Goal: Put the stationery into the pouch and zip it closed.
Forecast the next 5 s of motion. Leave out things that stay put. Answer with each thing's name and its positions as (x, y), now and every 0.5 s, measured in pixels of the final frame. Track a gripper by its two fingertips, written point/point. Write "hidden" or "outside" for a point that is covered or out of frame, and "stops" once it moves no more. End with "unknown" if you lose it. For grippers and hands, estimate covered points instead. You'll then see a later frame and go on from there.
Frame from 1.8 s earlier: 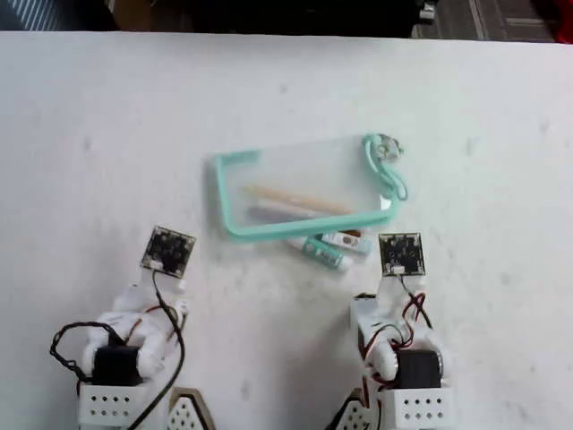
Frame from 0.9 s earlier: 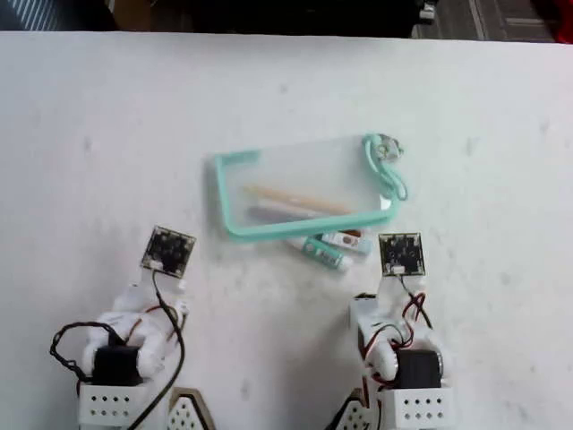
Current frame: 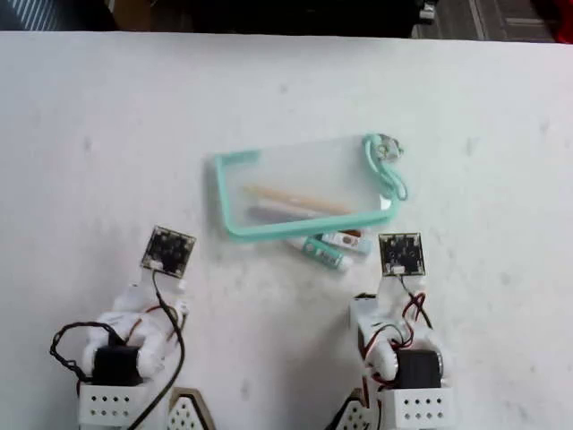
left gripper: (161, 300)/(167, 302) (161, 300)/(167, 302) (161, 300)/(167, 302) (161, 300)/(167, 302) (161, 299)/(167, 301) (161, 287)/(167, 289) (161, 268)/(166, 269) (167, 249)/(173, 251) (170, 241)/(175, 243) (168, 240)/(174, 242) (158, 236)/(164, 237)

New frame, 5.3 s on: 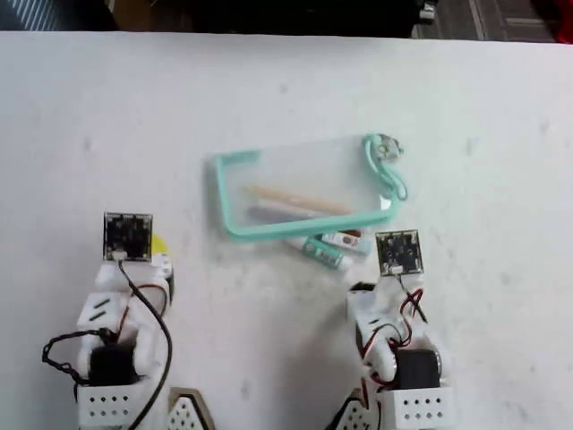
left gripper: (143, 229)/(149, 229) (144, 229)/(149, 229) (153, 230)/(158, 231) (161, 231)/(167, 233) (162, 231)/(168, 233) (160, 231)/(166, 233) (166, 235)/(171, 237) (167, 236)/(173, 237) (177, 236)/(182, 237) (179, 224)/(184, 226) (179, 210)/(183, 212)
right gripper: (360, 283)/(365, 283) (340, 199)/(346, 198) (348, 211)/(353, 210) (356, 223)/(360, 222) (360, 227)/(365, 226) (364, 228)/(370, 226) (372, 228)/(378, 227) (361, 225)/(390, 224) (356, 227)/(392, 220) (361, 228)/(391, 221) (369, 228)/(391, 223)

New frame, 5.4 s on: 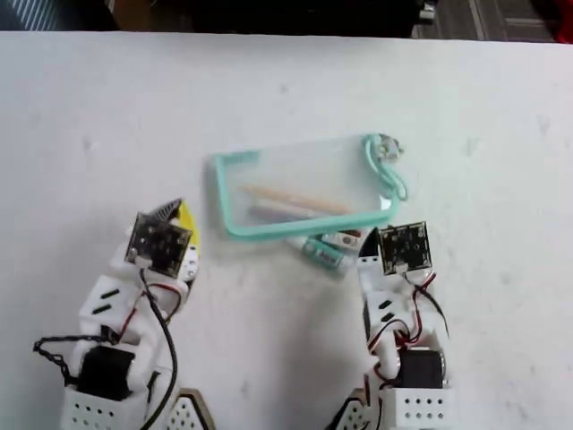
left gripper: (179, 199)/(183, 201) (189, 212)/(194, 214) (187, 221)/(192, 223) (182, 224)/(188, 226) (182, 225)/(187, 227) (181, 226)/(186, 228) (176, 229)/(181, 231) (173, 230)/(178, 232) (176, 235)/(182, 236) stops
right gripper: (375, 228)/(390, 225) (375, 228)/(386, 226) (375, 228)/(384, 227) (374, 225)/(382, 224) (371, 221)/(379, 219) (372, 210)/(382, 208) (390, 172)/(406, 170) (399, 149)/(423, 148) (383, 142)/(409, 138) (375, 148)/(400, 143) (378, 154)/(394, 150)

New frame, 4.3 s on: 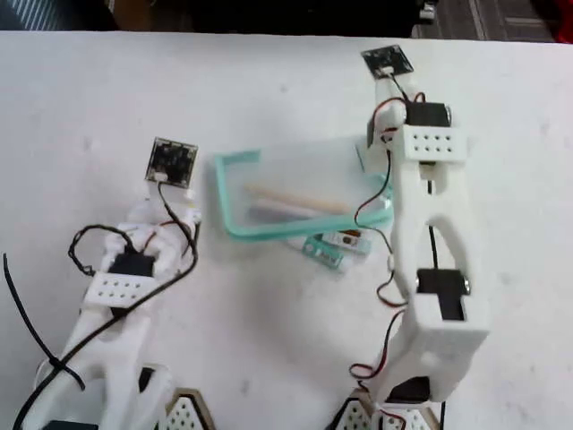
translucent pouch with teal zipper: (306, 186) (306, 186) (304, 185) (299, 183) (294, 183) (288, 188) (281, 194) (274, 202) (267, 210) (265, 224) (273, 237)
right gripper: (376, 143)/(402, 139) (374, 154)/(397, 149) (383, 153)/(389, 151) (372, 130)/(378, 128) (357, 109)/(364, 106) (333, 98)/(339, 96) (313, 107)/(319, 104) (304, 111)/(310, 108) (295, 115)/(302, 111) (293, 108)/(299, 104) (279, 109)/(286, 104)

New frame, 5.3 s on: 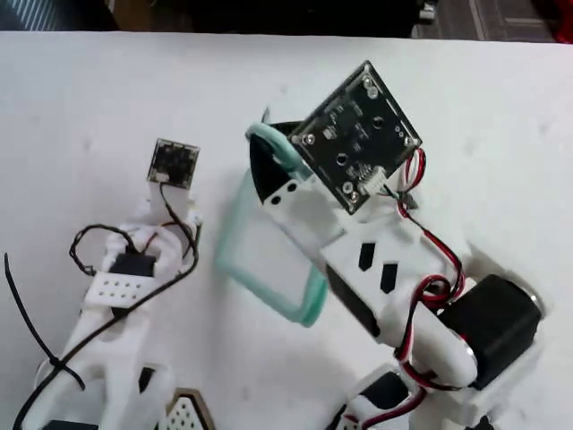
translucent pouch with teal zipper: (278, 236) (276, 243) (260, 253) (254, 245) (264, 206) (257, 189) (235, 211) (240, 238) (253, 267) (259, 273) (289, 223)
left gripper: (177, 235)/(183, 236) (169, 229)/(175, 231) (137, 171)/(147, 173) (112, 148)/(132, 152) (107, 185)/(137, 194) (171, 211)/(208, 226) (157, 194)/(198, 220) (148, 201)/(191, 229) (141, 216)/(184, 242) (147, 218)/(190, 236) (153, 211)/(197, 219)
right gripper: (252, 131)/(260, 125) (259, 133)/(266, 128) (261, 151)/(269, 145) (243, 128)/(250, 123) (226, 55)/(233, 51) (216, 38)/(223, 33) (149, 135)/(156, 129) (151, 181)/(157, 174) (170, 215)/(176, 207) (250, 172)/(257, 167) (351, 141)/(358, 138)

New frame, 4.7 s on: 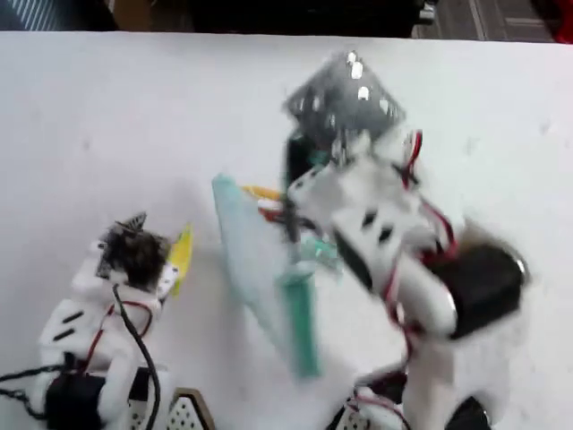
translucent pouch with teal zipper: (268, 267) (303, 194) (305, 198) (306, 199) (306, 199) (306, 199) (306, 199) (306, 199) (306, 199) (299, 192) (285, 184)
left gripper: (145, 212)/(191, 223) (158, 210)/(201, 216) (164, 213)/(206, 219) (166, 214)/(208, 221) (166, 214)/(208, 221) (166, 214)/(208, 221) (166, 214)/(208, 221) (166, 214)/(205, 221) stops
right gripper: (291, 138)/(298, 134) (390, 142)/(397, 140) (423, 169)/(430, 168) (454, 186)/(466, 188) (462, 204)/(483, 197) (439, 205)/(458, 192) (415, 206)/(432, 186) (416, 206)/(431, 188) (421, 204)/(430, 193) (405, 180)/(410, 174) (374, 150)/(380, 143)

